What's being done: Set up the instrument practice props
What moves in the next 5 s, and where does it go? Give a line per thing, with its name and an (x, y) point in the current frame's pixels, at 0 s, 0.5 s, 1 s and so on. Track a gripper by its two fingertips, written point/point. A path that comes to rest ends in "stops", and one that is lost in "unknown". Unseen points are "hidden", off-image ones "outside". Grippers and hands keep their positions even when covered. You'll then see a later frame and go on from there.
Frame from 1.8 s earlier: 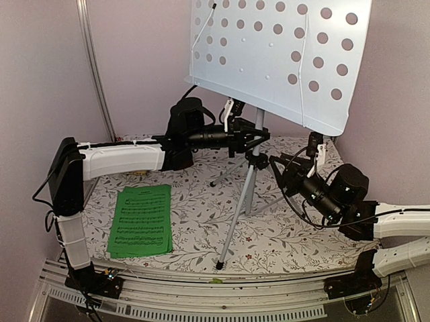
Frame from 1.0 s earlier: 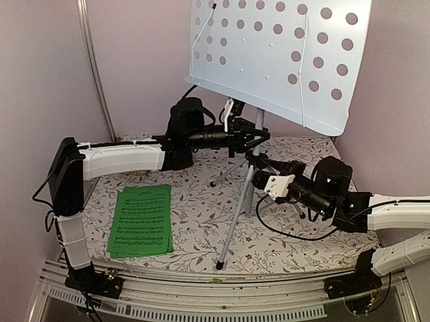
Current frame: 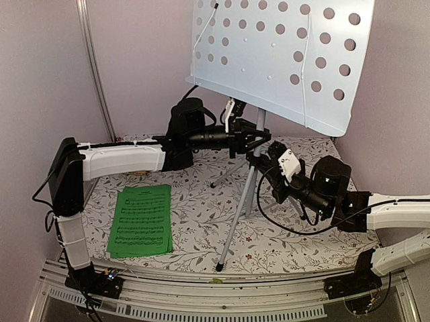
white music stand: (267, 101) (271, 103) (272, 103) (271, 101) (262, 94) (263, 88) (268, 87) (266, 89) (260, 90) (256, 91) (255, 92)
robot's left gripper: (267, 132)/(268, 135) (271, 134)/(272, 137) (272, 135)/(273, 138) (272, 133)/(273, 137) (264, 125)/(266, 128) (263, 112)/(267, 114) (266, 111)/(270, 113) (262, 116)/(267, 118) (254, 116)/(266, 119) (237, 124)/(264, 132) (199, 151)/(222, 152)
robot's right gripper: (260, 165)/(264, 162) (267, 164)/(270, 166) (270, 165)/(269, 169) (272, 163)/(271, 168) (290, 156)/(296, 167) (307, 149)/(321, 158) (290, 157)/(309, 158) (277, 169)/(297, 168) (275, 176)/(296, 174) (276, 175)/(298, 173) (273, 174)/(296, 170)

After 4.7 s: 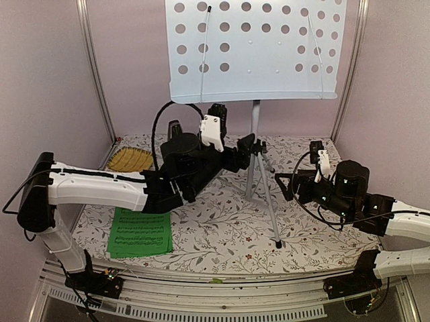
green music sheet with title: (141, 219) (141, 219) (141, 219) (141, 219) (141, 219) (142, 220) (142, 220) (143, 221) (147, 222) (158, 218) (158, 208)
robot's left gripper: (227, 130)/(254, 137) (178, 164)/(199, 161) (125, 197)/(144, 189) (115, 194)/(129, 190) (120, 189)/(133, 185) (127, 186)/(136, 184) (125, 189)/(135, 187) (126, 190)/(136, 189) (132, 192)/(134, 192) (139, 180)/(139, 180) (148, 160)/(148, 160)
robot's right gripper: (276, 175)/(298, 172) (273, 172)/(295, 168) (268, 172)/(289, 166) (264, 174)/(284, 167) (264, 173)/(283, 166) (266, 176)/(284, 168) (267, 178)/(286, 170) (268, 179)/(287, 171) (270, 180)/(288, 172) (265, 183)/(283, 175) (258, 186)/(271, 175)

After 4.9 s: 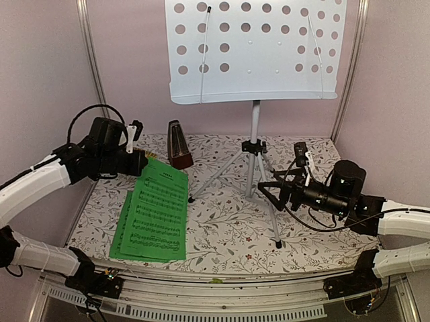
green music sheet with title: (157, 210) (167, 197) (193, 188) (212, 162) (252, 122) (287, 67) (272, 36) (273, 21) (273, 18) (267, 16) (253, 16)
robot's left gripper: (147, 163)/(147, 163) (157, 148)/(157, 148) (165, 128)/(165, 128) (169, 111)/(169, 111) (183, 89)/(187, 92) (198, 59)/(209, 58) (205, 51)/(215, 50) (211, 53)/(216, 52) (210, 54)/(211, 54) (214, 54)/(214, 54) (216, 54)/(217, 54)
robot's right gripper: (259, 186)/(273, 175) (243, 194)/(253, 179) (230, 201)/(235, 187) (234, 173)/(234, 173) (275, 133)/(275, 133) (317, 69)/(317, 69) (303, 43)/(303, 43) (305, 27)/(305, 27) (301, 24)/(301, 24) (298, 20)/(298, 20) (285, 20)/(285, 20)

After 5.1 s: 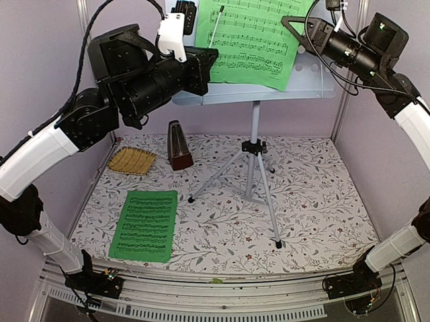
green music sheet with title: (251, 16) (237, 19) (224, 26) (220, 29) (218, 31) (218, 31) (218, 31) (218, 31) (218, 31) (216, 31) (212, 31)
robot's left gripper: (217, 54)/(217, 54) (217, 54)/(217, 54) (218, 54)/(218, 54) (216, 55)/(223, 56) (212, 57)/(231, 61) (195, 58)/(222, 62) (155, 83)/(176, 84) (141, 151)/(161, 146) (145, 178)/(161, 167) (132, 192)/(150, 181) (110, 217)/(129, 204)
robot's right gripper: (283, 19)/(283, 19) (264, 19)/(264, 19) (254, 26)/(254, 26) (252, 29)/(254, 27) (256, 29)/(262, 25) (273, 39)/(281, 33) (278, 73)/(284, 66) (262, 170)/(275, 162) (260, 197)/(279, 195) (259, 221)/(279, 217) (244, 226)/(265, 221)

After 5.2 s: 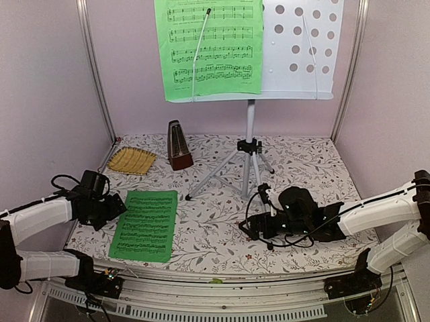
green music sheet with title: (210, 31) (200, 31) stops
green music sheet without title: (146, 225) (148, 225) (156, 223) (156, 219) (155, 210) (157, 208) (186, 203) (214, 197) (234, 188) (232, 187) (236, 174)
robot's left gripper: (106, 221)/(125, 208) (113, 224)/(131, 216) (130, 225)/(140, 221) (138, 219)/(138, 219) (135, 206)/(135, 206) (129, 199)/(129, 199) (164, 200)/(164, 200) (183, 194)/(184, 194) (173, 188)/(188, 189) (193, 194)/(200, 203) (207, 185)/(207, 187)
robot's right gripper: (239, 226)/(259, 221) (230, 229)/(249, 222) (230, 229)/(249, 222) (230, 227)/(250, 219) (238, 210)/(258, 202) (233, 209)/(250, 204) (228, 207)/(240, 208) (233, 200)/(236, 201) (248, 189)/(248, 189) (256, 190)/(256, 190) (268, 179)/(268, 179)

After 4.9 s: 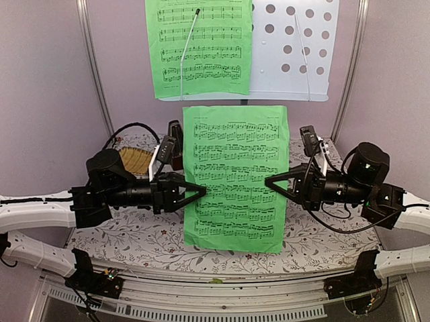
green music sheet without title: (235, 178) (240, 150) (245, 121) (247, 80) (247, 40) (244, 31) (247, 28) (248, 26) (249, 26) (257, 26) (271, 26)
robot's left gripper: (206, 188)/(206, 192) (214, 169)/(214, 169) (219, 128)/(219, 128) (229, 69)/(229, 69) (224, 42)/(224, 42) (222, 31)/(222, 31) (227, 31)/(227, 31) (227, 28)/(227, 28) (226, 27)/(226, 27) (235, 31)/(235, 31) (258, 30)/(258, 30)
robot's right gripper: (266, 181)/(266, 181) (272, 171)/(272, 170) (293, 138)/(297, 135) (320, 101)/(326, 103) (322, 53)/(333, 56) (311, 49)/(315, 52) (306, 49)/(307, 51) (302, 52)/(303, 53) (301, 53)/(301, 53) (304, 53)/(304, 53) (305, 54)/(306, 54)

